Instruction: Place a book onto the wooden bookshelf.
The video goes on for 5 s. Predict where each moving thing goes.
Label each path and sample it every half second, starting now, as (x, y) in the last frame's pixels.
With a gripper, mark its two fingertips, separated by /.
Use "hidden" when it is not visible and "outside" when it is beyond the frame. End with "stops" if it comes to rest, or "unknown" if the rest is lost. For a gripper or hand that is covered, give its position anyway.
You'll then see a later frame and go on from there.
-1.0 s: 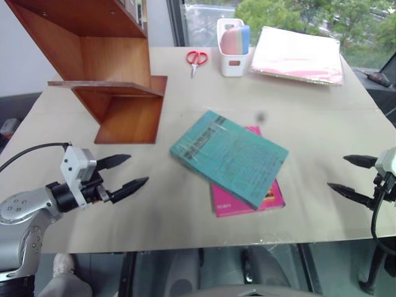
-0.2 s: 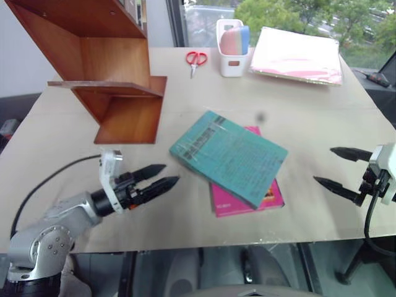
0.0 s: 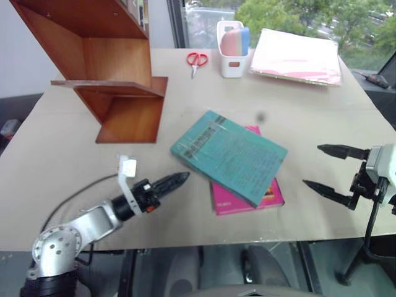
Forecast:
teal book: (231, 156) (231, 156) (234, 155) (230, 151) (214, 149) (211, 149) (207, 118) (234, 11) (206, 8) (146, 22) (103, 54)
pink book: (242, 169) (242, 169) (242, 168) (239, 165) (224, 164) (223, 165) stops
left gripper: (189, 173)/(187, 176) (208, 156)/(205, 172) (215, 150)/(211, 168) (210, 154)/(208, 161) (196, 151)/(193, 159) (189, 148)/(187, 157) (183, 118)/(182, 127) (228, 0)/(231, 10) outside outside (105, 35)/(105, 57)
right gripper: (317, 147)/(302, 180) (298, 156)/(287, 199) (295, 163)/(283, 206) (293, 160)/(280, 203) (286, 154)/(272, 194) (285, 155)/(271, 194) (282, 153)/(269, 191) (292, 144)/(275, 180) (281, 130)/(264, 165) (271, 120)/(254, 155) (264, 109)/(248, 144)

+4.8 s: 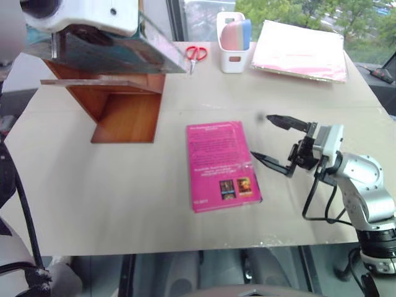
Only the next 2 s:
teal book: (105, 45) (99, 68) (99, 70) (100, 72) (100, 74)
left gripper: (108, 22)/(108, 45) (101, 54)/(101, 75) (128, 86)/(136, 106) (155, 118)/(171, 136) (171, 137)/(192, 154)
right gripper: (266, 116)/(250, 152) (260, 99)/(244, 133) (280, 116)/(264, 147) (299, 134)/(283, 161) (311, 144)/(295, 169)

